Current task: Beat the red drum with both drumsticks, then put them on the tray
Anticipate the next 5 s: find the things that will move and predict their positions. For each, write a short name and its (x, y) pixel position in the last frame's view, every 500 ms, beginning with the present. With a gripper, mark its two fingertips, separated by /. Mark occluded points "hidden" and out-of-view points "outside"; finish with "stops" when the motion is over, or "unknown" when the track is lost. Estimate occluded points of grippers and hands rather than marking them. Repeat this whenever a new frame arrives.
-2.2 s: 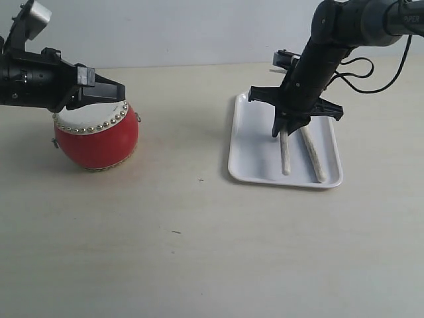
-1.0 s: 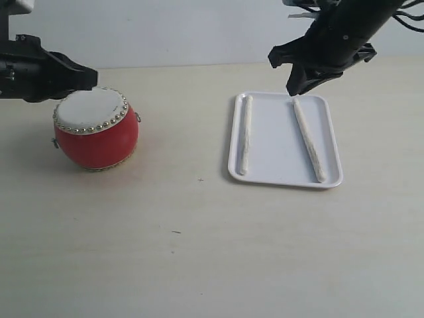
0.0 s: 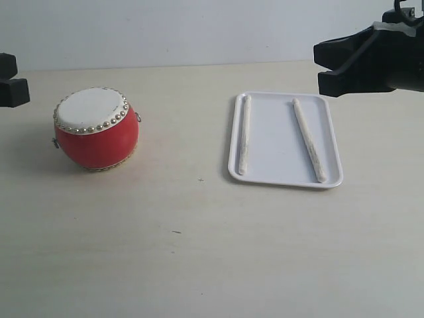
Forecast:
robot's left gripper: (13, 61)/(13, 61) (13, 61)/(13, 62) (9, 47)/(9, 47) (18, 46)/(18, 46) outside outside outside outside outside stops

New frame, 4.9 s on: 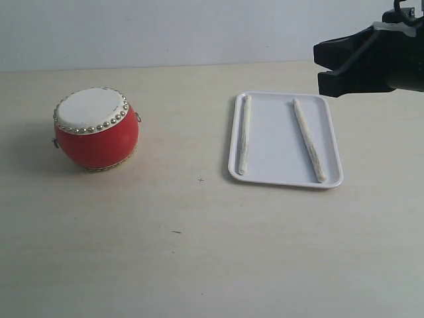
robot's right gripper: (312, 53)/(312, 53) outside outside outside outside outside stops

